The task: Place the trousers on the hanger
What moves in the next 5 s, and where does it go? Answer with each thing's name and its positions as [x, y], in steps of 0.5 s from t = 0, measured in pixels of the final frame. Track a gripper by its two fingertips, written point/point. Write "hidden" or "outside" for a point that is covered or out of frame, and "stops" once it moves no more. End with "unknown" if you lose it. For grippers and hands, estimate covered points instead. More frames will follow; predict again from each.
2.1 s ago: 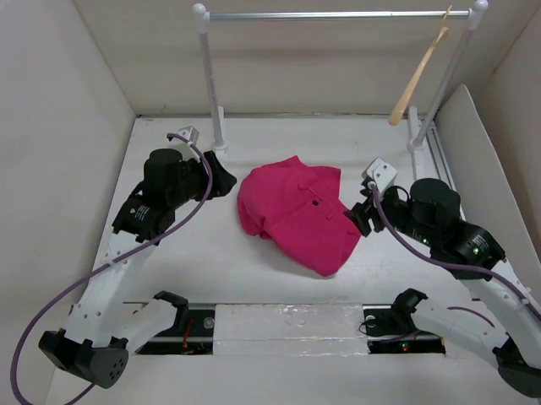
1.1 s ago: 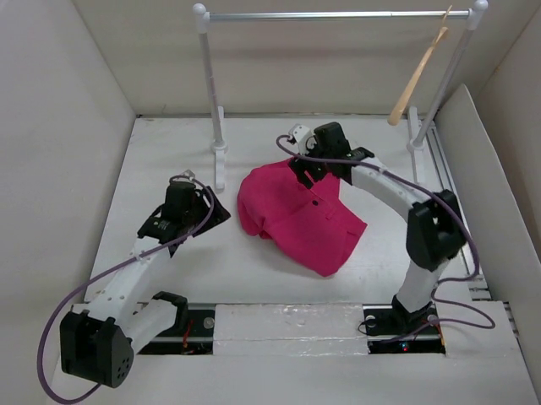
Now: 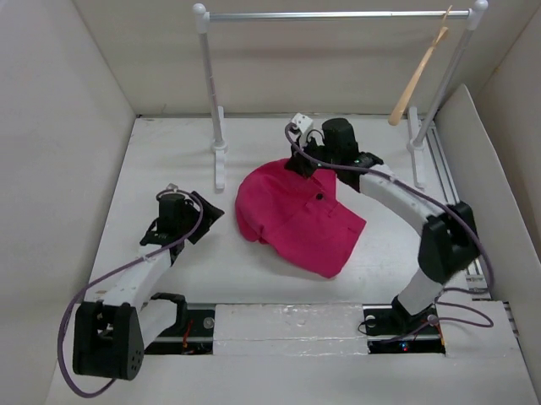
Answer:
pink trousers: [300, 214] [263, 179] [332, 221] [346, 234] [341, 231] [311, 223] [320, 246] [321, 239] [321, 232] [321, 227] [321, 226]
robot's left gripper: [208, 226]/[221, 212] [187, 200]/[199, 183] [185, 184]/[198, 169] [214, 240]/[234, 227] [223, 233]/[225, 231] [134, 156]/[135, 153] [147, 161]/[149, 160] [185, 144]/[211, 131] [222, 228]/[229, 225] [266, 280]/[284, 280] [275, 280]/[278, 281]
robot's right gripper: [284, 166]/[284, 166] [250, 109]/[250, 109] [403, 84]/[403, 84] [423, 146]/[423, 146] [399, 146]/[399, 146] [407, 162]/[407, 162] [408, 173]/[408, 173] [414, 161]/[437, 163] [336, 206]/[336, 206] [347, 236]/[363, 229] [368, 242]/[388, 241]

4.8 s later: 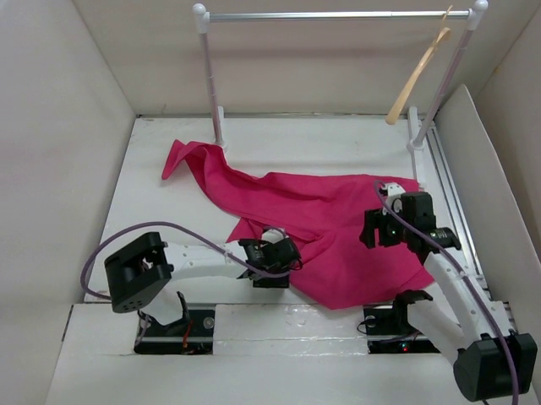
robot's left gripper: [270, 284]/[284, 285] [244, 255]/[246, 255] [167, 218]/[169, 216] [136, 213]/[145, 206] [170, 194]/[189, 179] [168, 215]/[176, 193] [184, 202]/[179, 180] [177, 184]/[171, 165] [171, 181]/[165, 160] [174, 181]/[169, 164] [166, 156]/[166, 154]
robot's right gripper: [360, 237]/[379, 233] [372, 238]/[390, 242] [395, 203]/[411, 212] [396, 192]/[414, 199] [342, 215]/[342, 215] [311, 246]/[318, 237] [303, 257]/[310, 247] [304, 256]/[311, 246] [304, 253]/[311, 244] [304, 251]/[311, 242] [324, 232]/[333, 225]

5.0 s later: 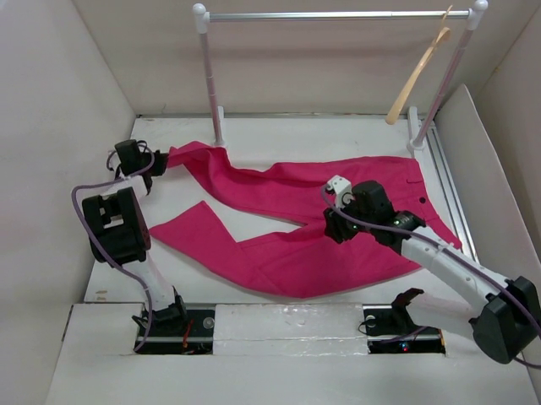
pink trousers: [313, 221] [298, 214] [300, 219] [301, 220] [301, 220] [301, 220] [306, 218] [320, 212] stops
robot's left gripper: [166, 156]/[166, 154] [128, 130]/[129, 128] [134, 150]/[135, 148] [131, 163]/[136, 154] [165, 163]/[179, 148] [171, 175]/[188, 162] [171, 178]/[188, 165] [174, 201]/[190, 188] [197, 210]/[209, 203] [211, 218]/[226, 214] [219, 209]/[228, 207]
robot's right gripper: [325, 232]/[333, 225] [341, 223]/[350, 216] [362, 202]/[373, 198] [392, 179]/[405, 180] [397, 167]/[411, 169] [390, 175]/[404, 177] [402, 172]/[402, 172] [438, 169]/[442, 171] [389, 170]/[399, 171] [353, 209]/[361, 206] [337, 237]/[345, 231]

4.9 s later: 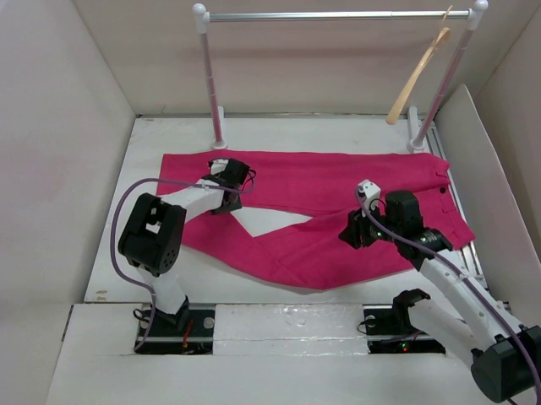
pink trousers: [320, 213] [320, 212] [320, 212] [321, 205] [319, 201] [318, 201] [316, 204] [310, 212] stops
robot's left gripper: [218, 210]/[229, 207] [209, 215]/[211, 214] [191, 203]/[193, 202] [168, 200]/[170, 199] [158, 202]/[160, 200] [155, 204]/[158, 203] [140, 200]/[143, 199] [157, 198]/[167, 194] [164, 215]/[175, 207] [180, 218]/[190, 212] [178, 217]/[184, 214]
robot's right gripper: [338, 236]/[346, 230] [347, 240]/[357, 234] [400, 231]/[411, 234] [446, 255]/[456, 267] [451, 249]/[461, 261] [454, 245]/[462, 256] [457, 245]/[457, 245] [454, 234]/[454, 234] [448, 230]/[448, 230] [441, 224]/[441, 224] [438, 223]/[438, 223]

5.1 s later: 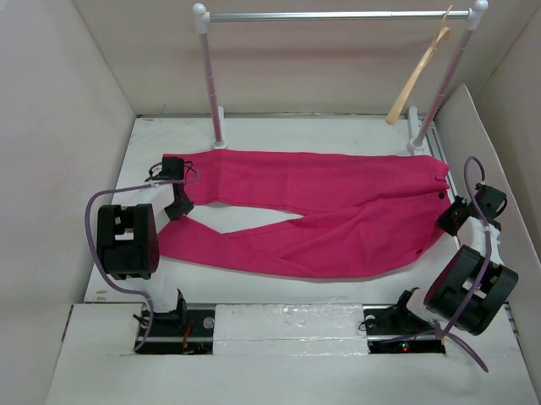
pink trousers: [307, 213] [302, 211] [298, 188] [298, 182] [297, 181] [295, 181] [295, 181] [295, 181] [294, 181] [287, 194] [280, 211]
robot's left gripper: [177, 217]/[184, 214] [161, 212]/[163, 210] [133, 178]/[134, 177] [137, 162]/[139, 161] [144, 151]/[146, 150] [131, 157]/[151, 142] [150, 207]/[165, 189] [157, 210]/[171, 193] [160, 199]/[161, 198] [144, 213]/[145, 212] [138, 237]/[141, 233]
robot's right gripper: [437, 222]/[437, 222] [439, 217]/[439, 217] [446, 178]/[446, 178] [440, 156]/[440, 156] [430, 151]/[439, 156] [412, 163]/[417, 164] [395, 200]/[407, 205] [394, 212]/[406, 220] [397, 204]/[400, 206] [394, 214]/[394, 214] [402, 238]/[414, 246]

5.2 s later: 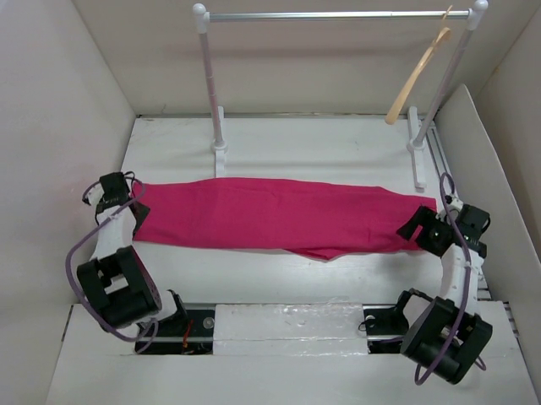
pink trousers: [277, 217] [277, 217] [277, 216] [277, 213] [297, 213] [318, 215] [298, 215] [267, 218] [239, 226] stops
robot's left gripper: [134, 231]/[142, 219] [197, 208]/[213, 199] [209, 218]/[224, 211] [241, 228]/[248, 227] [278, 235]/[283, 235] [323, 246]/[328, 247] [269, 206]/[275, 205] [168, 176]/[173, 172] [160, 173]/[167, 166] [208, 223]/[214, 218] [183, 211]/[188, 205]
robot's right gripper: [398, 231]/[416, 241] [422, 235]/[438, 253] [422, 227]/[435, 246] [423, 225]/[424, 227] [431, 189]/[434, 190] [461, 148]/[465, 149] [344, 161]/[347, 159] [233, 161]/[235, 159] [206, 232]/[216, 219] [308, 257]/[308, 257] [312, 260]/[316, 256]

